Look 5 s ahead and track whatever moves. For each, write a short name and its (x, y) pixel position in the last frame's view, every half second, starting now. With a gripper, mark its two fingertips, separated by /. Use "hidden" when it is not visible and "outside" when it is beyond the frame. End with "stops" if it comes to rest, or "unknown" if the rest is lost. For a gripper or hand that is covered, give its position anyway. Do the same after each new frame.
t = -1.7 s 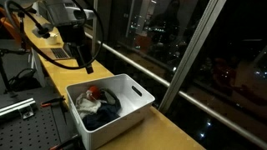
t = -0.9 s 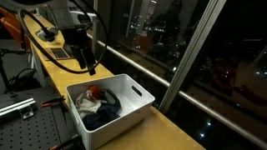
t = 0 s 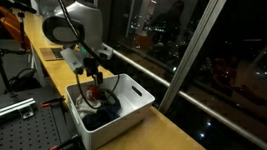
red and green plush toy: (101, 95) (101, 95) (101, 95) (103, 97) (105, 99) (106, 100) (109, 94) (107, 69) (92, 51) (89, 69) (87, 79)
gripper: (97, 87)/(89, 77) (98, 95)/(91, 84) (103, 96)/(96, 86) (105, 103)/(98, 93) (105, 101)/(102, 97) (105, 100)/(104, 99) (109, 95)/(109, 94) (112, 60)/(111, 60) (92, 39)/(91, 39) (96, 42)/(89, 40) (114, 67)/(100, 64)

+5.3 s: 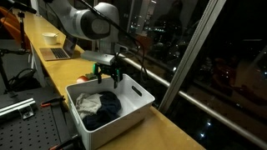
dark navy cloth: (104, 111) (104, 111) (104, 112) (104, 112) (104, 112) (104, 112) (106, 101) (108, 83) (105, 58) (99, 39) (96, 45)
gripper: (115, 87)/(101, 83) (114, 108)/(99, 104) (118, 119)/(102, 115) (122, 117)/(109, 114) (114, 122)/(110, 121) (113, 122)/(112, 121) (117, 92)/(116, 92) (115, 55)/(114, 55) (110, 4)/(110, 4) outside (96, 4)/(96, 4)

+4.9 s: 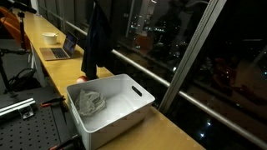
dark navy cloth: (96, 44) (90, 50) (88, 66) (88, 74) stops
off-white towel: (90, 103) (90, 103) (90, 103) (90, 103) (90, 103) (90, 103) (90, 103) (90, 105) (96, 102) (103, 99) (110, 96)
gripper: (98, 2)/(97, 2) (90, 15)/(89, 15) (93, 25)/(87, 26) (110, 44)/(95, 44) (110, 80)/(95, 77) (105, 97)/(91, 91) (103, 103)/(90, 96) (102, 106)/(92, 100) (103, 106)/(99, 104) (108, 105)/(106, 103) (114, 86)/(112, 85)

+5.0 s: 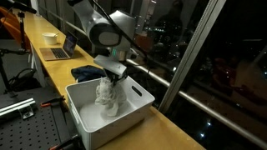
off-white towel: (110, 96) (104, 67) (96, 51) (92, 63) (93, 74) (95, 74) (98, 74) stops
gripper: (114, 86)/(112, 85) (108, 52)/(105, 51) (98, 37)/(96, 37) (95, 38)/(91, 38) (99, 42)/(88, 41) (101, 52)/(88, 50) (101, 65)/(89, 63) (102, 70)/(90, 68) (104, 73)/(92, 72) (104, 77)/(93, 76) (103, 78)/(97, 78)

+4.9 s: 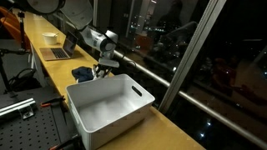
off-white towel: (99, 75) (100, 73) (100, 71) (107, 59) (121, 37) (121, 50) (121, 63) (109, 53) (113, 65) (111, 79) (110, 94)
gripper: (103, 78)/(97, 78) (102, 71)/(102, 71) (104, 59)/(103, 59) (114, 35)/(114, 35) (130, 1)/(129, 1) outside (131, 13)/(130, 13) (120, 9)/(120, 10) (120, 23)/(119, 23) (122, 24)/(110, 25) (105, 25)/(89, 27)

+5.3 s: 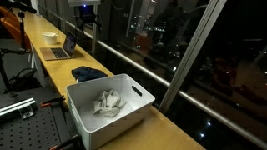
dark navy cloth: (88, 75) (88, 75) (88, 75) (89, 75) (90, 76) (90, 75) (90, 71) (92, 63) (92, 55) (100, 67) (105, 75)
gripper: (100, 34)/(85, 36) (98, 49)/(85, 51) (96, 62)/(85, 65) (97, 73)/(86, 75) (96, 77)/(89, 78) (92, 72)/(91, 73) (92, 63)/(91, 63) (96, 49)/(95, 50) (98, 33)/(97, 34) (109, 42)/(107, 43) (114, 62)/(112, 62)

